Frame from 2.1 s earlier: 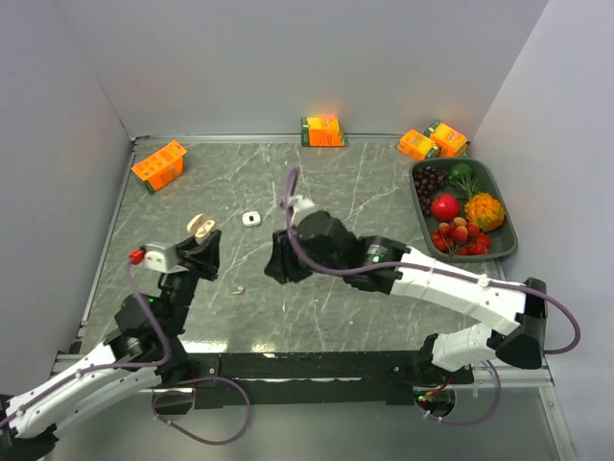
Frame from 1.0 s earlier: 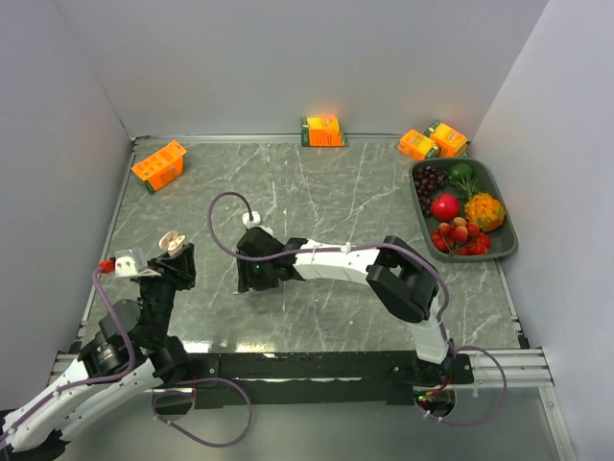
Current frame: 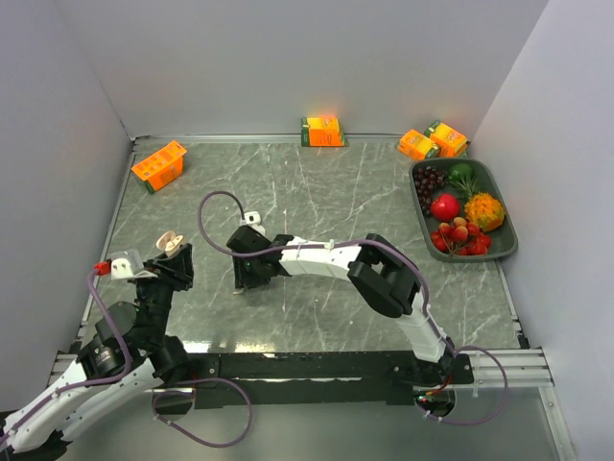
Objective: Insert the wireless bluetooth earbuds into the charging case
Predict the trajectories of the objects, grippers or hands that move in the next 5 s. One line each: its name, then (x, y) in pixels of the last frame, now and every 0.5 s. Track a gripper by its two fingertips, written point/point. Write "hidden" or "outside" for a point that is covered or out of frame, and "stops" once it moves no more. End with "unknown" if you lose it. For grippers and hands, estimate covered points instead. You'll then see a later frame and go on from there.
beige charging case: (170, 242) (170, 242) (170, 242) (185, 240) (242, 246) (278, 259) (289, 272) (292, 276) (291, 276) (289, 275) (286, 270)
beige earbud: (238, 290) (238, 290) (247, 292) hidden (308, 253) hidden hidden hidden hidden hidden hidden
robot's left gripper: (180, 245)/(189, 243) (180, 245)/(189, 243) (181, 245)/(189, 244) (190, 244)/(198, 243) (247, 250)/(255, 254) (283, 265)/(289, 272) (293, 276)/(297, 284) (296, 280)/(300, 289) (295, 276)/(299, 285) (293, 273)/(297, 282) (291, 265)/(296, 272)
robot's right gripper: (237, 287)/(249, 286) (239, 287)/(246, 286) (246, 287)/(249, 286) (293, 260)/(296, 259) (308, 244)/(311, 242) (323, 254)/(325, 252) (319, 258)/(322, 255) (313, 262)/(315, 259) (306, 263)/(309, 260) (303, 262)/(306, 259) (305, 258)/(307, 255)

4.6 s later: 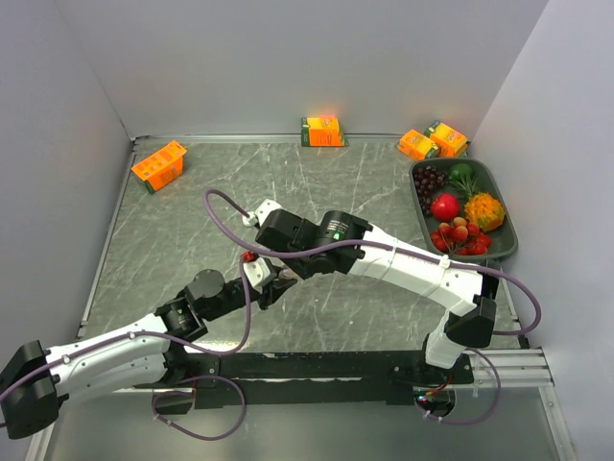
beige charging case: (288, 274) (286, 269) (284, 264) (284, 263) (282, 262) (281, 261) (279, 262) (275, 261) (275, 251) (255, 248) (239, 252)
beige earbud: hidden hidden hidden hidden hidden hidden hidden hidden (273, 255) (254, 253) (238, 257)
robot's left gripper: (292, 272)/(297, 280) (291, 264)/(297, 271) (291, 263)/(296, 271) (291, 263)/(296, 271) (289, 261)/(295, 268) (289, 261)/(295, 268) (288, 261)/(294, 268) (284, 259)/(291, 266) (278, 255)/(285, 261) (259, 251)/(266, 256) (245, 255)/(252, 261)
robot's right gripper: (303, 262)/(306, 259) (304, 258)/(307, 255) (301, 251)/(304, 249) (300, 249)/(303, 247) (299, 252)/(301, 249) (298, 251)/(301, 249) (297, 252)/(300, 249) (289, 256)/(292, 253) (303, 244)/(306, 242) (327, 267)/(329, 265) (305, 261)/(307, 258)

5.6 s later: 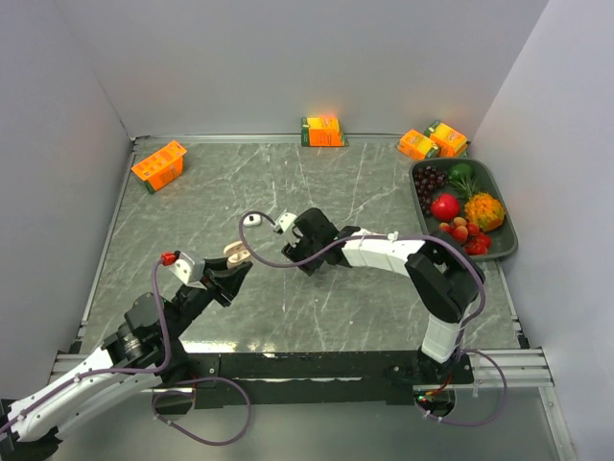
beige charging case: (237, 253) (231, 251) (224, 247) (224, 247) (224, 247) (224, 247) (224, 247) (232, 246) (253, 245) (266, 241) (267, 241)
beige earbud: (235, 258) (229, 256) (223, 252) (223, 252) (223, 252) (223, 252) (223, 252) (229, 251) (250, 250) (263, 247) (264, 246)
robot's left gripper: (244, 257)/(251, 262) (238, 254)/(245, 259) (231, 250)/(239, 253) (232, 250)/(240, 253) (232, 250)/(240, 253) (232, 249)/(239, 253) (231, 250)/(239, 253) (232, 251)/(240, 254) (258, 249)/(265, 254) (274, 244)/(280, 250) (277, 244)/(283, 250)
robot's right gripper: (300, 267)/(308, 255) (297, 232)/(319, 228) (300, 257)/(316, 265) (303, 265)/(314, 270) (302, 263)/(314, 267) (304, 262)/(314, 265) (309, 262)/(314, 264) (323, 249)/(327, 250) (318, 216)/(324, 214) (302, 232)/(308, 229) (293, 227)/(299, 225)

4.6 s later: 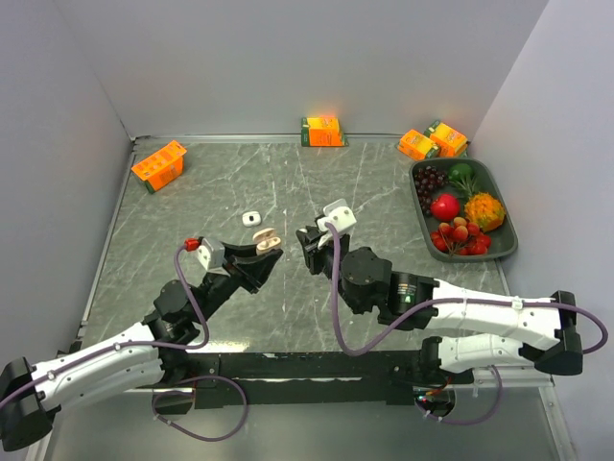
beige charging case: (267, 240) (267, 241) (267, 241) (267, 242) (266, 245) (265, 247) (265, 247) (268, 248) (275, 258) (278, 263) (278, 265)
beige earbud: (264, 246) (263, 247) (263, 247) (263, 248) (262, 251) (262, 253) (262, 253) (264, 255) (271, 262) hidden hidden
beige earbud: hidden hidden hidden (275, 244) hidden hidden hidden hidden (281, 260) hidden hidden
robot's left gripper: (275, 244)/(281, 250) (277, 244)/(283, 250) (276, 246)/(282, 252) (276, 247)/(282, 252) (276, 249)/(282, 255) (276, 250)/(282, 256) (277, 252)/(282, 258) (276, 250)/(281, 257) (282, 261)/(287, 269) (287, 269)/(291, 278) (284, 264)/(289, 272)
robot's right gripper: (299, 230)/(305, 227) (288, 228)/(294, 225) (274, 235)/(280, 232) (272, 236)/(278, 233) (272, 238)/(277, 234) (272, 240)/(277, 236) (272, 244)/(278, 240) (260, 247)/(279, 233) (301, 193)/(301, 193) (272, 243)/(272, 243) (269, 255)/(269, 255)

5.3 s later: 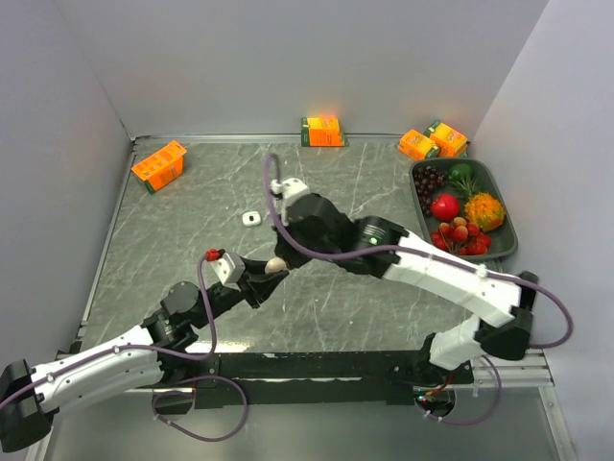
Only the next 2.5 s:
beige charging case: (276, 265) (295, 223) (308, 231) stops
robot's left gripper: (282, 263)/(287, 271) (294, 231)/(301, 232) (308, 240)/(314, 239) (306, 244)/(315, 242) (277, 256)/(291, 252) (229, 253)/(257, 242)
robot's right gripper: (278, 251)/(278, 251) (328, 226)/(334, 225) (331, 239)/(338, 237) (335, 240)/(342, 239) (340, 242)/(348, 240) (343, 253)/(356, 250)

